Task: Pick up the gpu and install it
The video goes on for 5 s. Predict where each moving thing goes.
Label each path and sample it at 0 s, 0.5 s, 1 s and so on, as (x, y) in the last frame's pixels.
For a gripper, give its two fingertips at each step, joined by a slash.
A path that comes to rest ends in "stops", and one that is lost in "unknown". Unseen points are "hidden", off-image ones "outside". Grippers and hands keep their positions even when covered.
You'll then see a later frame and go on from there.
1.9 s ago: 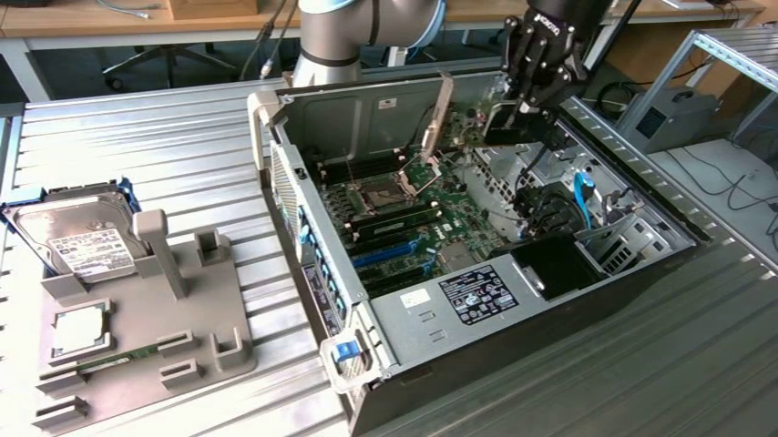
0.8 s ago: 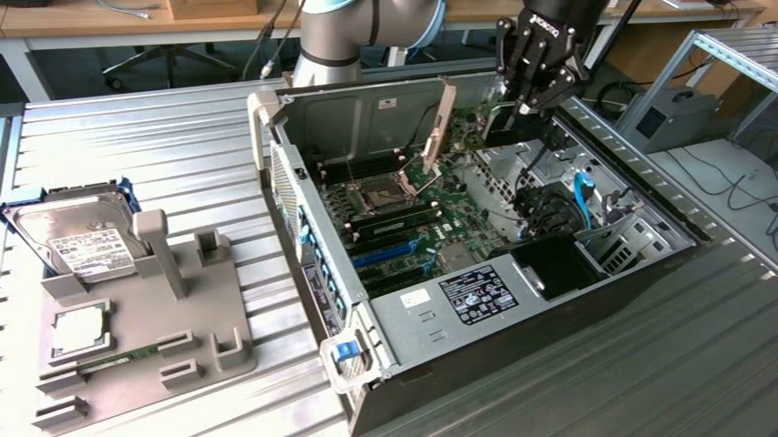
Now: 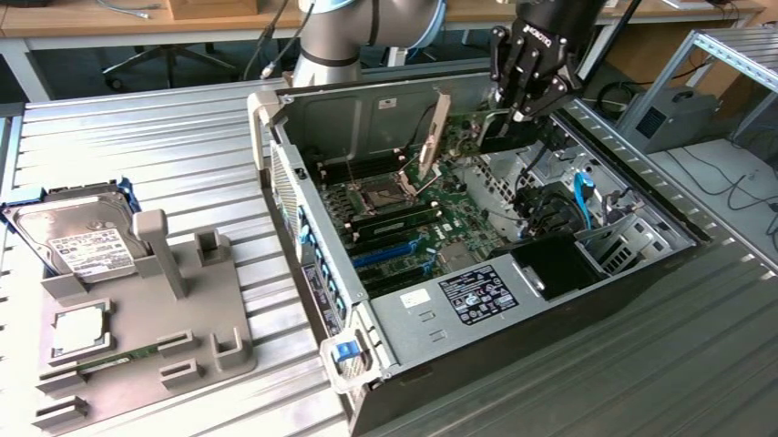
green graphics card: (485, 134) (482, 137) (479, 139) (478, 141) (478, 141) (476, 141) (473, 142) (469, 143) (466, 143) (463, 145) (460, 148)
gripper: (500, 122)/(508, 131) (496, 127)/(503, 135) (493, 130)/(500, 139) (492, 131)/(499, 140) (492, 131)/(499, 140) (491, 131)/(498, 140) (487, 132)/(495, 141) (484, 133)/(491, 141) (481, 133)/(488, 142) stops

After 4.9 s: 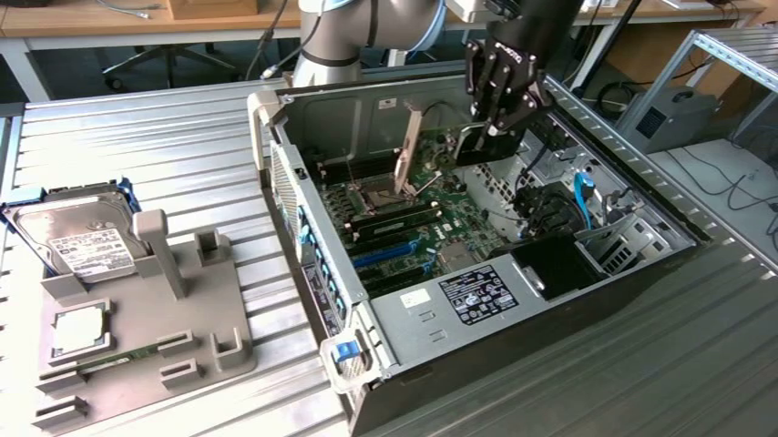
green graphics card: (461, 148) (458, 150) (457, 151) (457, 151) (456, 152) (455, 154) (453, 158) (451, 161) (449, 164) (446, 167) (444, 168)
gripper: (476, 135)/(484, 144) (475, 138)/(482, 147) (474, 139)/(482, 147) (474, 139)/(482, 147) (474, 139)/(482, 148) (473, 143)/(480, 152) (470, 149)/(477, 158) (469, 152)/(476, 161) (467, 155)/(473, 164) stops

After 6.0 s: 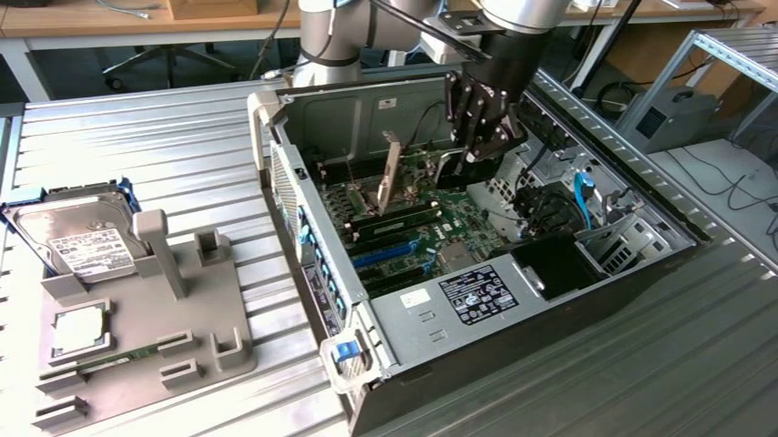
green graphics card: (439, 171) (436, 175) (433, 179) (430, 183) (427, 186) (425, 189) (424, 191) stops
gripper: (456, 160)/(463, 169) (453, 163)/(460, 172) (449, 167)/(456, 176) (446, 171)/(453, 180) (443, 175)/(450, 184) (441, 177)/(447, 187) stops

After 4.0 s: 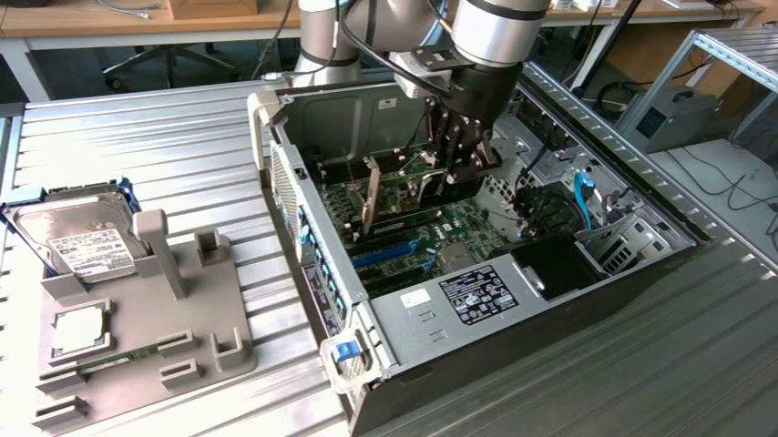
green graphics card: (423, 192) (423, 192) (422, 195) (419, 199) (417, 202) (415, 204) (414, 207) stops
gripper: (439, 180)/(445, 189) (439, 180)/(445, 189) (438, 182)/(444, 191) (435, 186)/(441, 195) (433, 189)/(439, 198) (431, 191)/(437, 200) (430, 194)/(435, 203) (428, 197)/(434, 206) stops

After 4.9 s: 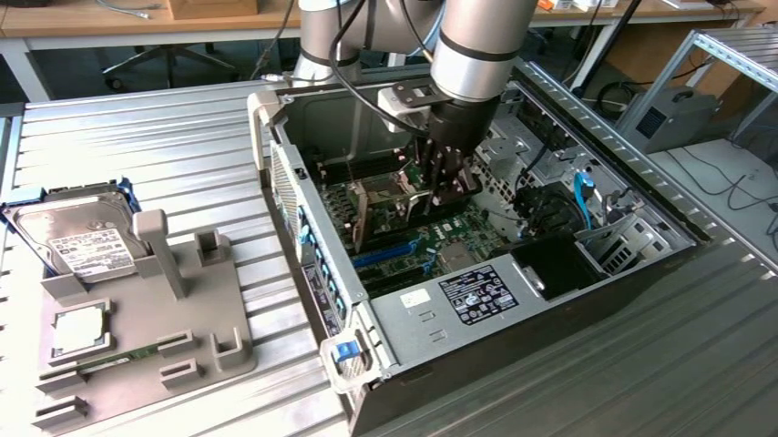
green graphics card: (411, 212) (411, 212) (411, 213) (410, 214) (409, 215) (408, 217) (408, 218) (406, 220) (403, 222) (401, 225) (398, 226)
gripper: (427, 200)/(432, 209) (427, 200)/(432, 209) (427, 200)/(432, 209) (426, 201)/(431, 210) (423, 201)/(428, 211) (424, 205)/(430, 214) (424, 207)/(430, 216) (422, 208)/(428, 218) (421, 209)/(426, 218) (418, 210)/(424, 220) (415, 212)/(421, 222)

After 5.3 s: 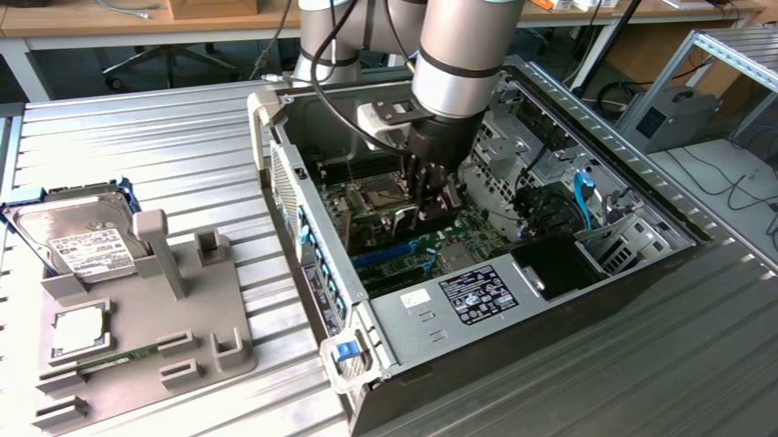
green graphics card: (396, 227) (395, 227) (394, 228) (392, 230) (389, 230) (387, 232) (385, 234) (383, 236) stops
gripper: (414, 214)/(419, 223) (413, 214)/(419, 223) (412, 215)/(418, 224) (411, 215)/(416, 225) (409, 216)/(414, 226) (407, 218)/(412, 228) (406, 219)/(411, 229) (403, 221)/(408, 231) stops

